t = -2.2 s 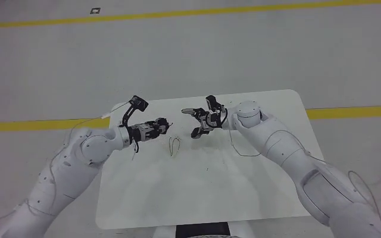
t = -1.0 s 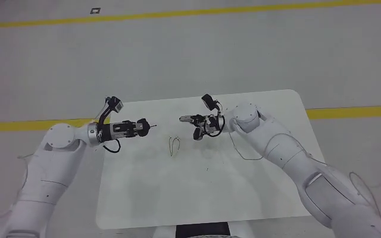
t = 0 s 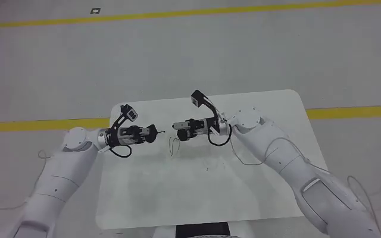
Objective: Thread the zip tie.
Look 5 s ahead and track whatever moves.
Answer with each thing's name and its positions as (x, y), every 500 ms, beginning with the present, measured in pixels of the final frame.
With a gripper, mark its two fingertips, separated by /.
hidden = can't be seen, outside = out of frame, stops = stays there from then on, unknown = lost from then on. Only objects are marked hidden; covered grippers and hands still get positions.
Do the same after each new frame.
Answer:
robot's left gripper: (158, 132)/(157, 132) (158, 132)/(158, 132) (158, 132)/(158, 132) (158, 132)/(158, 132) (158, 132)/(158, 132) (158, 132)/(158, 132) (158, 132)/(158, 132) (160, 138)/(151, 125) (160, 142)/(149, 125) stops
robot's right gripper: (174, 126)/(179, 135) (174, 126)/(177, 137) (168, 125)/(170, 135) (164, 128)/(165, 132) (163, 130)/(163, 132) (163, 131)/(163, 132) (163, 131)/(163, 132) (164, 128)/(164, 128) (164, 124)/(164, 124) (162, 126)/(162, 127) (162, 127)/(162, 127)

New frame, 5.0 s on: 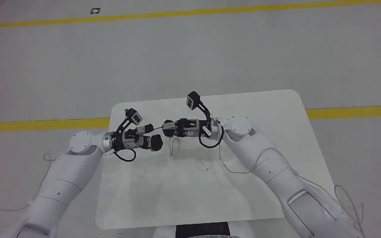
black zip tie: (152, 130) (152, 131) (153, 133) (153, 133) (153, 134) (152, 134) (151, 134) (150, 136) (138, 131) (124, 126) (124, 126)
robot's left gripper: (162, 143)/(151, 127) (163, 141)/(155, 128) (161, 135)/(161, 135) (163, 138)/(159, 132) (162, 136)/(160, 133) (162, 136)/(161, 135) (162, 136)/(162, 135) (159, 135)/(159, 135) (154, 129)/(154, 129) (134, 123)/(134, 123) (134, 123)/(134, 123)
robot's right gripper: (162, 127)/(162, 127) (161, 129)/(161, 129) (163, 132)/(163, 132) (163, 132)/(163, 132) (163, 135)/(163, 135) (162, 135)/(162, 135) (162, 136)/(162, 136) (168, 124)/(172, 135) (170, 121)/(175, 136) (168, 122)/(174, 137) (154, 133)/(180, 139)

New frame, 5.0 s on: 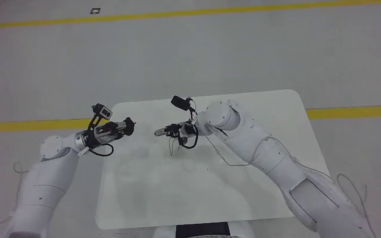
curved black zip tie: (173, 146) (173, 146) (173, 146) (173, 146) (173, 146) (179, 143) (181, 143) (181, 144) stops
black zip tie: (170, 146) (170, 146) (170, 146) (170, 146) (170, 146) (175, 144) (178, 143) (178, 144) stops
robot's right gripper: (154, 133)/(180, 139) (156, 138)/(184, 137) (148, 139)/(178, 141) (148, 142)/(177, 144) (160, 142)/(176, 143) (170, 141)/(185, 141) (172, 143)/(183, 142) (175, 145)/(185, 145) (174, 146)/(182, 146) (175, 148)/(181, 147) (174, 146)/(179, 145)

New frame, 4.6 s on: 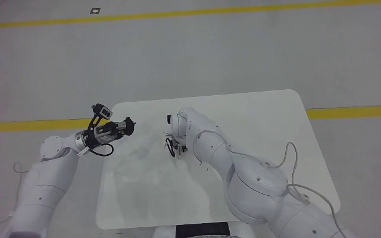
robot's right gripper: (176, 148)/(182, 148) (173, 145)/(179, 144) (170, 139)/(178, 138) (161, 133)/(173, 133) (152, 132)/(183, 131) (164, 126)/(196, 123) (166, 134)/(198, 131) (164, 134)/(195, 129) (163, 139)/(193, 134) (174, 140)/(184, 138) (181, 144)/(181, 144)

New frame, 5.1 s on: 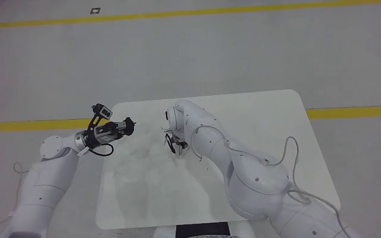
robot's right gripper: (181, 145)/(181, 145) (178, 147)/(178, 147) (176, 145)/(177, 145) (177, 143)/(178, 143) (171, 147)/(171, 147) (175, 144)/(176, 144) (176, 146)/(177, 146) (175, 147)/(179, 146) (175, 149)/(181, 147) stops

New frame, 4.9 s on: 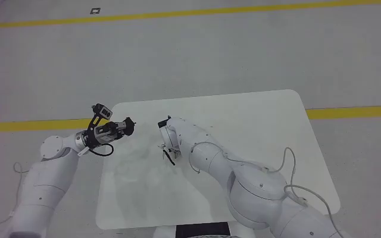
curved black zip tie: (177, 147) (177, 148) (176, 148) (176, 148) (173, 143) (170, 137) (172, 131) (173, 125) (168, 116) (162, 109) (157, 105)
robot's right gripper: (176, 151)/(181, 149) (175, 149)/(181, 147) (176, 152)/(181, 149) (179, 150)/(179, 150) (176, 145)/(177, 144) (174, 139)/(174, 139) (174, 131)/(174, 131) (175, 130)/(175, 130) (165, 119)/(166, 118) (159, 115)/(159, 115) (153, 110)/(154, 109)

